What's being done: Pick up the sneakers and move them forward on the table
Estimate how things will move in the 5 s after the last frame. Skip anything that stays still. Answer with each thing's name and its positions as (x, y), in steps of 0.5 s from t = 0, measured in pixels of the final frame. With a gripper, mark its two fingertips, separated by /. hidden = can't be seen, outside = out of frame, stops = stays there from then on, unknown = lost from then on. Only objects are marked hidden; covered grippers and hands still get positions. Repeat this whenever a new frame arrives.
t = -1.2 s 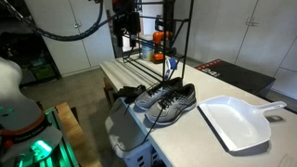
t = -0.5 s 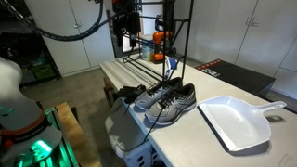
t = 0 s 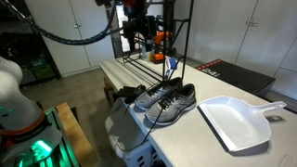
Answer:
grey sneaker: (158, 94) (158, 94) (158, 94) (158, 94) (158, 94) (158, 94) (158, 94) (158, 93) (160, 92) (163, 90) (173, 77)
grey sneaker: (172, 105) (172, 105) (172, 105) (172, 105) (172, 105) (172, 105) (172, 105) (173, 105) (176, 103) (179, 100) (191, 84)
gripper: (148, 51)/(133, 51) (162, 61)/(145, 53) (176, 72)/(160, 63) (181, 82)/(166, 73) (180, 82)/(166, 73) (183, 84)/(170, 75) (183, 90)/(170, 81) (181, 93)/(172, 87) (180, 92)/(174, 88) (181, 83)/(179, 82) (191, 67)/(188, 66)

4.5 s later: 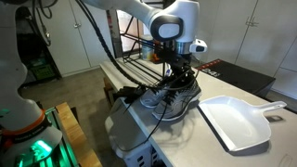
grey sneaker: (162, 90) (173, 78) (183, 67) (191, 65) (196, 71) (197, 76) (198, 78) stops
grey sneaker: (178, 101) (190, 85) (201, 71) (209, 70) (214, 75) (215, 81) (215, 86) stops
gripper: (181, 84)/(178, 83) (190, 68)/(187, 67) (201, 54)/(199, 53) (209, 55)/(207, 53) (213, 61)/(211, 60) (212, 65)/(209, 64) (216, 66)/(204, 62) (217, 66)/(200, 60) (221, 78)/(200, 70) (209, 75)/(188, 66) (199, 60)/(182, 55)

